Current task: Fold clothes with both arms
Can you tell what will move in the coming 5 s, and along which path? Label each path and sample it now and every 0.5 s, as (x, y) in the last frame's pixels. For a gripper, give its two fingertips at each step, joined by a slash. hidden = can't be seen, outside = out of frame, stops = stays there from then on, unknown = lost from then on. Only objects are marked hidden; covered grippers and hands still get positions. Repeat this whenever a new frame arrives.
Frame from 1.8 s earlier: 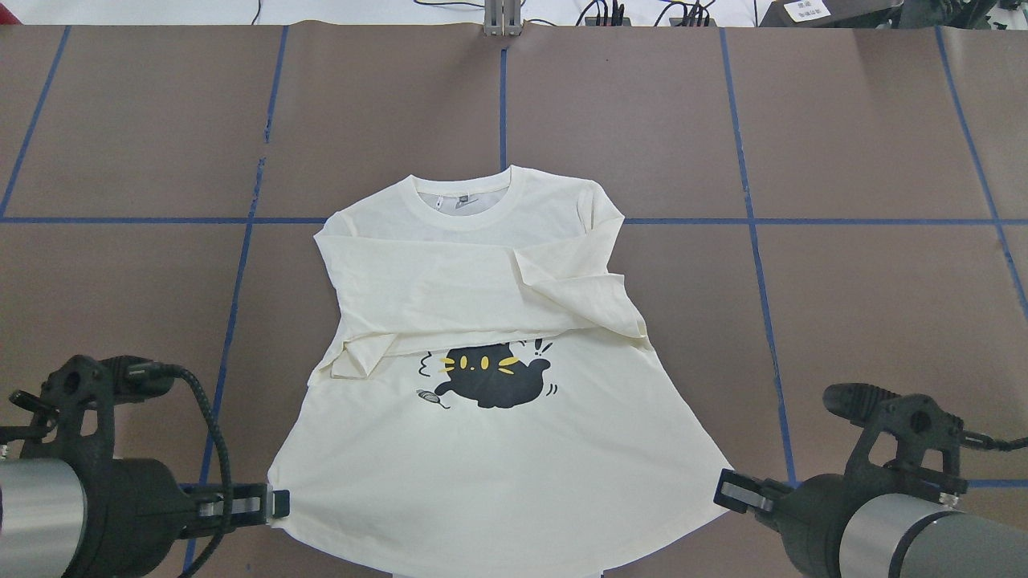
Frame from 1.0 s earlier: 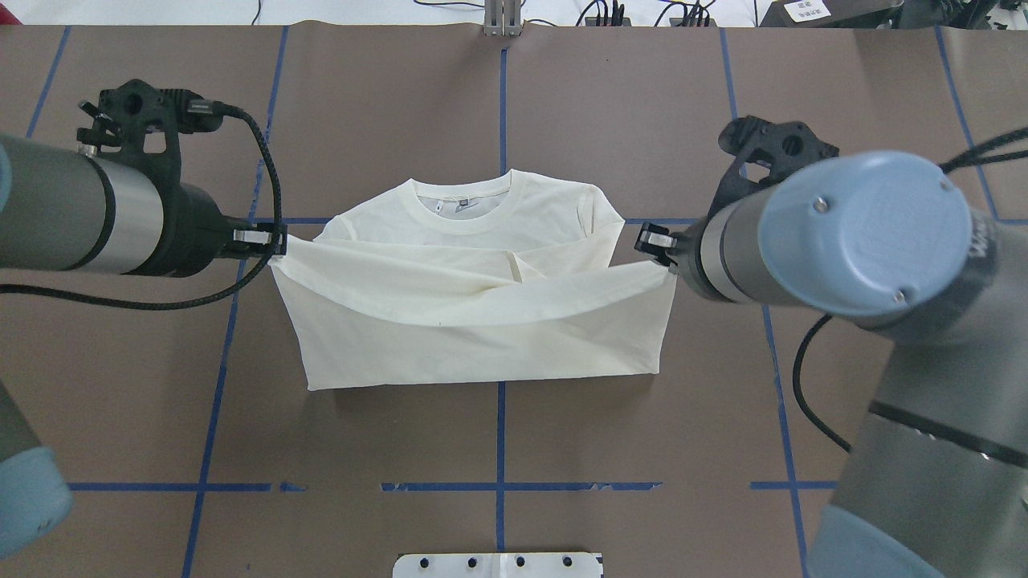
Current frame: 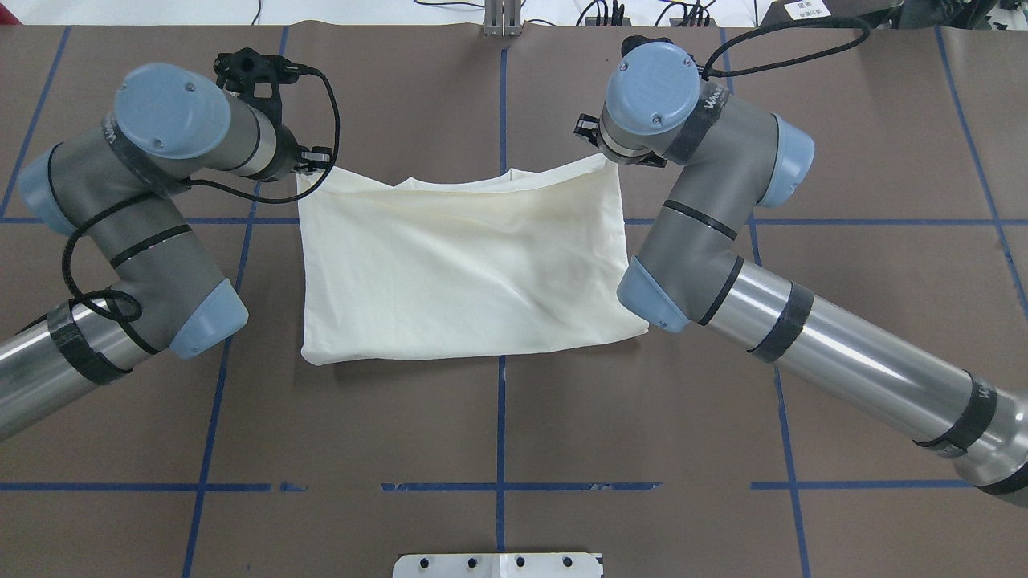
robot's left gripper: (307, 168)/(309, 168) (319, 185)/(321, 185) (311, 188)/(342, 192) (283, 218)/(339, 229) (270, 292)/(326, 303) (292, 328)/(329, 335) (303, 348)/(336, 355) (314, 361)/(341, 367) (320, 367)/(345, 373) (329, 369)/(347, 373) (328, 347)/(330, 348)
robot's right gripper: (613, 153)/(615, 153) (611, 160)/(612, 160) (596, 155)/(619, 161) (587, 153)/(647, 160) (588, 154)/(649, 161) stops

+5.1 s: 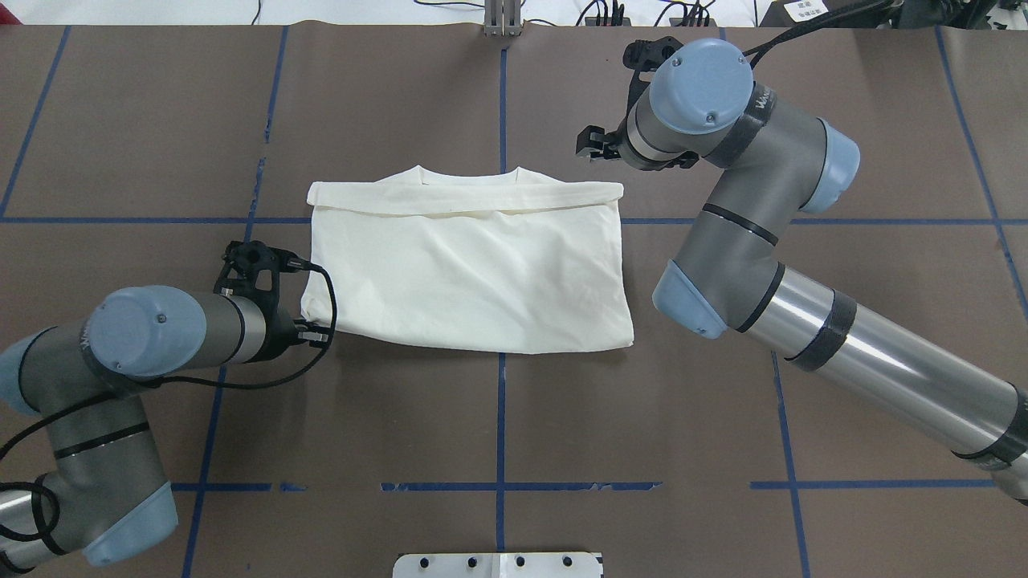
cream T-shirt with cat print: (469, 260) (443, 247) (420, 221) (406, 197) (405, 196) (405, 196) (405, 196) (405, 196) (410, 198) (420, 202) (474, 227)
robot's left gripper: (319, 333)/(321, 333) (269, 258)/(272, 258) (275, 158)/(277, 159) (294, 97)/(297, 98) (292, 109)/(329, 120) (280, 119)/(328, 131) (278, 123)/(326, 136) (273, 127)/(321, 140) stops
robot's right gripper: (594, 157)/(654, 164) (594, 157)/(654, 163) (594, 157)/(653, 163) (591, 155)/(651, 162) (547, 144)/(604, 161) (499, 148)/(540, 166) (493, 179)/(525, 192) (496, 193)/(523, 203) (503, 198)/(512, 201) (514, 203)/(515, 203) (575, 256)/(576, 256)

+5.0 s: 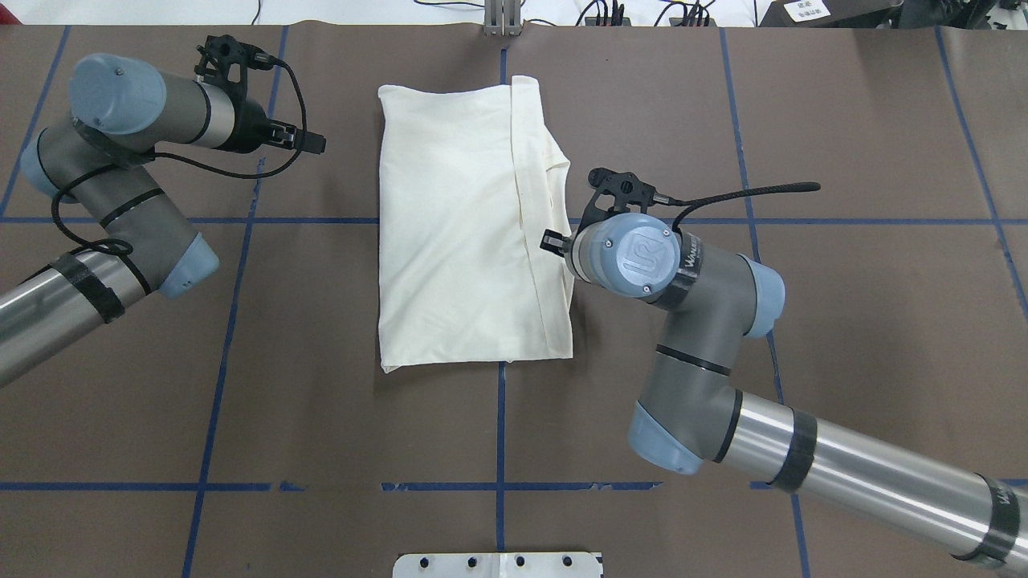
cream T-shirt with cat print: (472, 226) (496, 243) stops
robot's left gripper: (276, 133)/(323, 146) (278, 134)/(325, 147) (274, 138)/(321, 152) (229, 164)/(274, 181) (211, 174)/(257, 191) stops
robot's right gripper: (573, 254)/(575, 254) (595, 277)/(605, 280) (558, 278)/(612, 281) (522, 302)/(586, 302) (532, 344)/(595, 327) (550, 366)/(591, 342) (560, 375)/(584, 358) (565, 380)/(584, 366) (573, 372)/(574, 371) (586, 353)/(588, 352) (617, 372)/(618, 371)

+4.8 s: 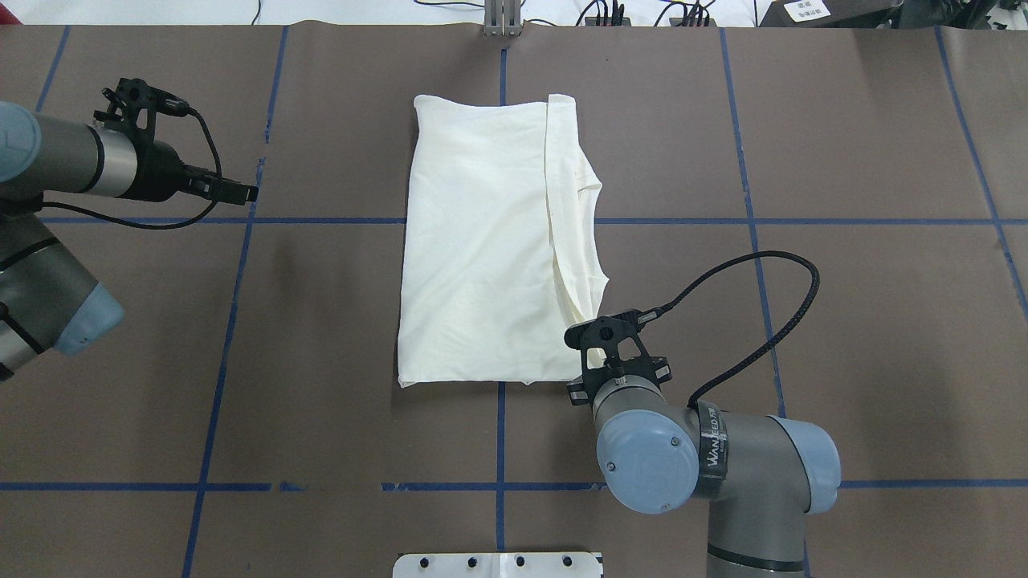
cream T-shirt with cat print: (498, 244) (504, 250) (509, 255) (509, 255) (509, 255) (509, 255) (512, 257) stops
robot's left gripper: (210, 178)/(256, 195) (210, 178)/(256, 195) (212, 178)/(257, 195) (212, 178)/(258, 195) (212, 179)/(257, 196) (213, 178)/(258, 196) (214, 178)/(260, 195) (216, 177)/(261, 194) (217, 177)/(263, 193) (226, 171)/(272, 187) (229, 168)/(275, 185)
robot's right gripper: (609, 363)/(610, 362) (622, 390)/(624, 390) (605, 383)/(635, 379) (599, 351)/(659, 335) (595, 352)/(652, 333) (599, 353)/(656, 332) (616, 342)/(672, 321) (651, 327)/(707, 306) (647, 289)/(706, 270) (616, 246)/(675, 231) (610, 207)/(667, 195)

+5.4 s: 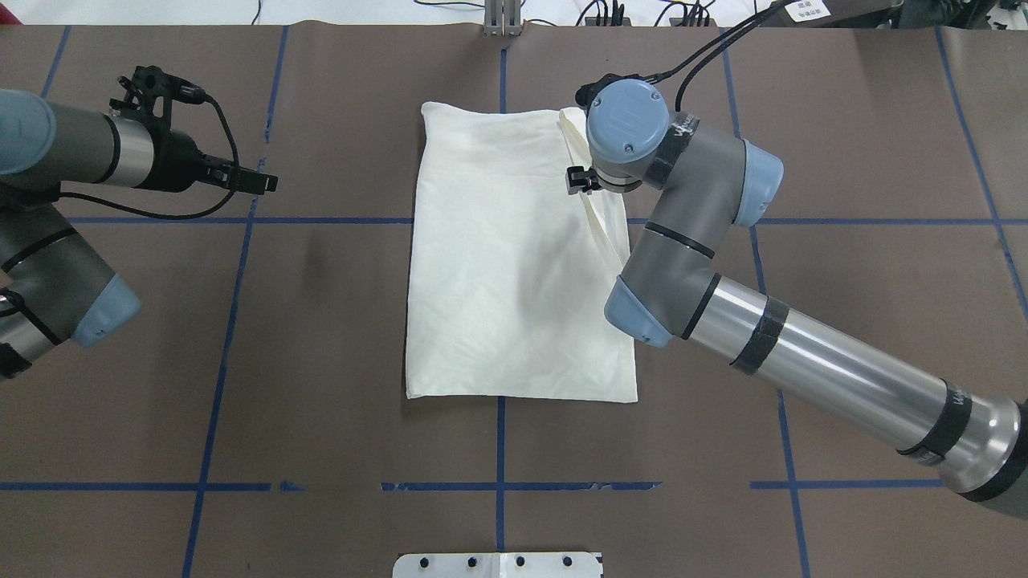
robot's left gripper: (230, 168)/(275, 184) (230, 167)/(275, 184) (231, 166)/(277, 183) (234, 164)/(280, 180) (235, 162)/(281, 178) (234, 160)/(282, 171) (270, 241)/(318, 238) (339, 330)/(383, 306) (408, 374)/(444, 351) (409, 384)/(444, 364) (398, 388)/(433, 371)
robot's right gripper: (590, 189)/(646, 178) (588, 219)/(642, 205) (600, 225)/(653, 206) (639, 217)/(690, 193) (651, 190)/(704, 171) (661, 213)/(715, 210) (685, 250)/(730, 268) (664, 256)/(704, 287) (649, 255)/(690, 289) stops

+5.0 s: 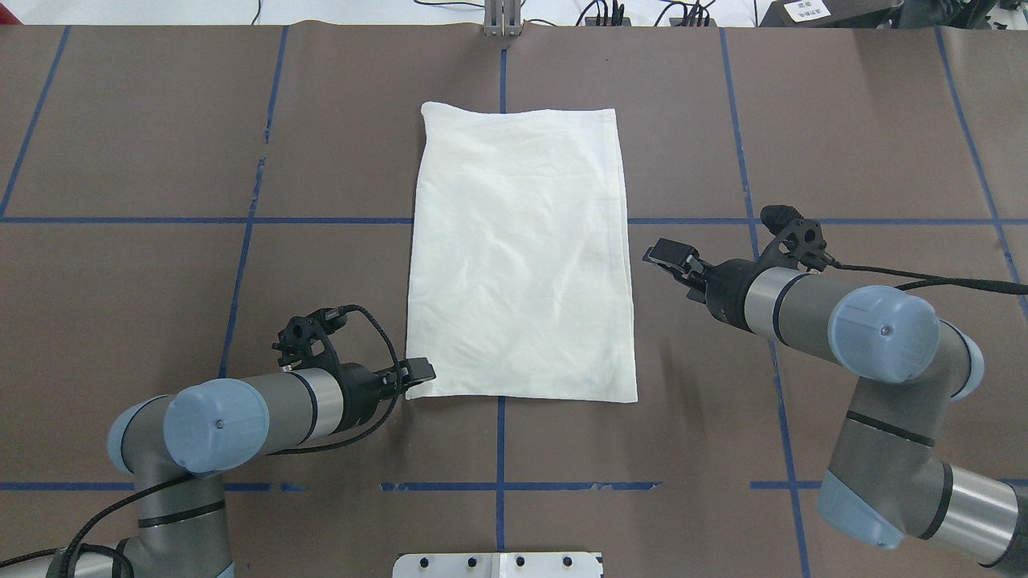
robot's left gripper: (398, 388)/(433, 371) (401, 391)/(436, 376) (409, 389)/(438, 376) (423, 383)/(428, 380) stops
robot's right gripper: (647, 255)/(688, 289) (648, 255)/(689, 289) (649, 256)/(690, 289) (648, 258)/(688, 292) (614, 274)/(653, 311) (572, 308)/(614, 348) (556, 349)/(600, 389) (551, 351)/(593, 389) (556, 342)/(596, 379) (557, 338)/(595, 373) (569, 350)/(576, 357)

